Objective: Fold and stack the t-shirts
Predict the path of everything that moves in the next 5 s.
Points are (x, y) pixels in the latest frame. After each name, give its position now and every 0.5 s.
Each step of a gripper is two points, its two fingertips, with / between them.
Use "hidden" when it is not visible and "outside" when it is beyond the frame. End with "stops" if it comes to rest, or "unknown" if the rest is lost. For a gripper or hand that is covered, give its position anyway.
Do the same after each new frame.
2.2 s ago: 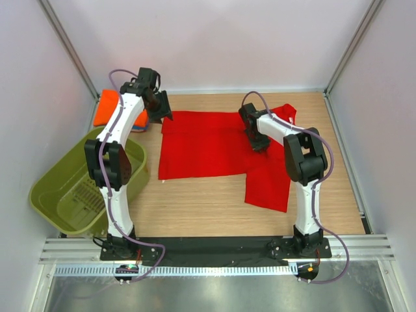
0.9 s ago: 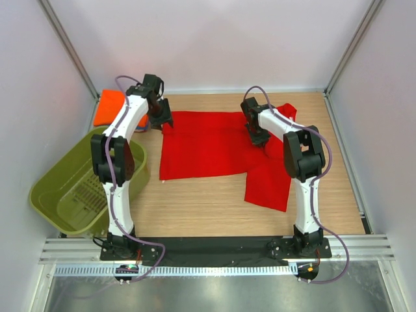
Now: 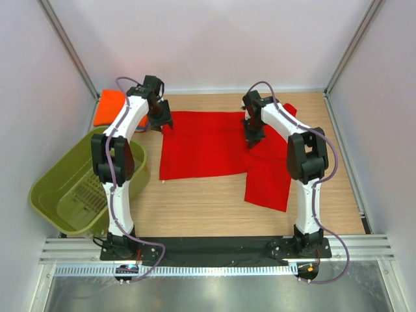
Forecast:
robot's left gripper: (163, 131)/(172, 128) (178, 132)/(188, 128) (233, 146)/(242, 142) (242, 148)/(250, 144) (244, 151)/(252, 147) (245, 153)/(253, 149) (247, 154)/(254, 150) (249, 153)/(253, 151) (253, 150)/(253, 150) (251, 152)/(251, 152) (245, 156)/(245, 156)
robot's right gripper: (249, 148)/(249, 148) (254, 145)/(260, 146) (282, 150)/(287, 153) (280, 153)/(285, 155) (282, 156)/(282, 156) (284, 148)/(284, 148) (283, 148)/(283, 148) (282, 148)/(282, 148) (282, 147)/(282, 147) (289, 148)/(289, 148) (288, 166)/(288, 166)

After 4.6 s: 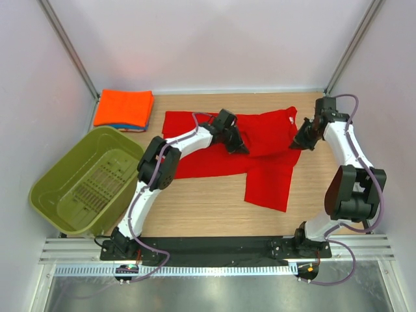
robot's left gripper: (249, 153)/(249, 153) (242, 159)/(244, 158) (214, 134)/(218, 132) (189, 119)/(192, 116) (187, 117)/(190, 114) stops
robot's right gripper: (291, 148)/(291, 148) (287, 165)/(289, 166) (298, 126)/(302, 130) (294, 116)/(297, 119) (300, 113)/(300, 113) (297, 111)/(300, 114) (292, 110)/(294, 114) (295, 100)/(299, 105) (287, 111)/(292, 115) (291, 113)/(291, 113) (296, 113)/(296, 113)

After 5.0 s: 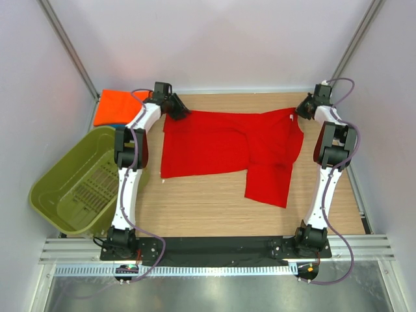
red t-shirt: (235, 150) (235, 148) (235, 149) (235, 149) (235, 149) (235, 149) (235, 147) (235, 146) (235, 146) (235, 145) (234, 140)
robot's left gripper: (186, 116)/(190, 113) (186, 116)/(190, 112) (178, 120)/(185, 115) (172, 162)/(182, 159) (171, 166)/(182, 162) (168, 169)/(178, 166) (174, 170)/(182, 172) (169, 177)/(178, 182) (164, 176)/(171, 181) (167, 176)/(167, 176) (170, 158)/(170, 158)
robot's right gripper: (296, 113)/(296, 113) (297, 112)/(297, 113) (300, 112)/(308, 119) (297, 189)/(305, 197) (287, 199)/(293, 208) (287, 203)/(287, 203) (297, 190)/(297, 190) (305, 188)/(305, 188) (301, 186)/(301, 186) (303, 181)/(303, 181) (306, 165)/(306, 165)

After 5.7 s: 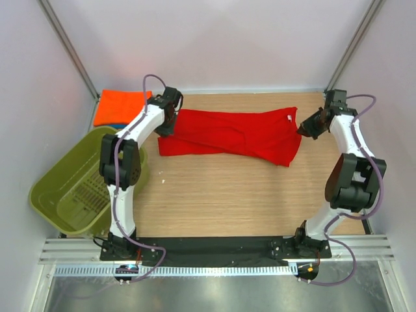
robot's left gripper: (164, 136)/(164, 136) (164, 133)/(164, 133) (166, 135)/(166, 135) (166, 132)/(166, 132) (166, 131)/(166, 131) (167, 130)/(167, 130) (164, 128)/(169, 130) (166, 136)/(175, 137) (168, 151)/(177, 152) (168, 151)/(172, 152) (167, 152)/(167, 152)
robot's right gripper: (298, 132)/(298, 132) (295, 121)/(295, 121) (291, 115)/(291, 115) (290, 112)/(290, 112) (291, 108)/(291, 108) (293, 106)/(293, 106) (290, 104)/(291, 105) (293, 123)/(299, 131) (293, 146)/(299, 153) (296, 146)/(299, 151) (309, 150)/(309, 150)

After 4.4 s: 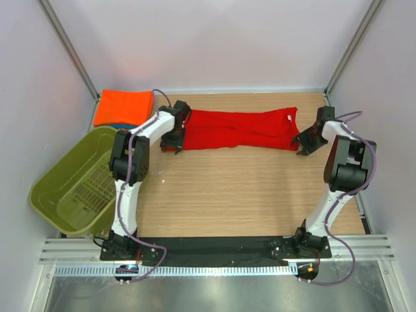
red t-shirt: (232, 129) (232, 129) (232, 129) (232, 130) (234, 133) (240, 137) (240, 137) (240, 137) (245, 138) (247, 136) (248, 136)
robot's left gripper: (167, 151)/(175, 153) (168, 152)/(168, 152) (168, 144)/(175, 145) (170, 148)/(176, 149) (172, 149)/(172, 149) (169, 157)/(175, 158) (182, 144)/(189, 144) (175, 153)/(182, 154) (168, 160)/(178, 161) (179, 132)/(190, 134) (176, 140)/(186, 141)
robot's right gripper: (293, 146)/(298, 153) (307, 151)/(307, 151) (299, 139)/(303, 146) (293, 146)/(297, 152) (305, 152)/(305, 152) (311, 153)/(315, 156) (300, 134)/(306, 143) (290, 155)/(296, 162) (301, 149)/(308, 156) (301, 124)/(309, 131) (297, 116)/(307, 126)

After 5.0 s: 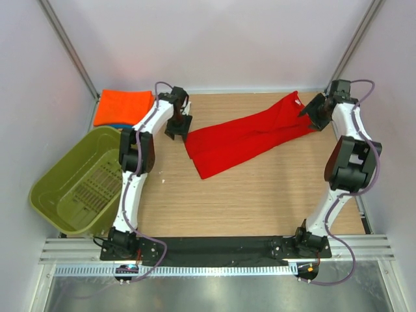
red t-shirt: (248, 136) (248, 136) (248, 136) (245, 138) (236, 149) (234, 157) (240, 157) (244, 155) (244, 154) (243, 158) (242, 162)
robot's left gripper: (176, 140)/(186, 141) (180, 140)/(190, 142) (184, 137)/(191, 139) (186, 142)/(186, 142) (175, 170)/(175, 170) (176, 184)/(176, 184) (187, 194)/(187, 194) (196, 202)/(203, 199) (199, 181)/(209, 179) (206, 193)/(206, 193) (206, 209)/(210, 209)
robot's right gripper: (298, 117)/(307, 127) (279, 135)/(289, 144) (281, 132)/(291, 141) (282, 136)/(292, 144) (288, 153)/(297, 162) (288, 132)/(292, 141) (286, 117)/(286, 117) (281, 103)/(285, 109) (268, 143)/(277, 151) (259, 192)/(269, 197) (271, 201)/(272, 201)

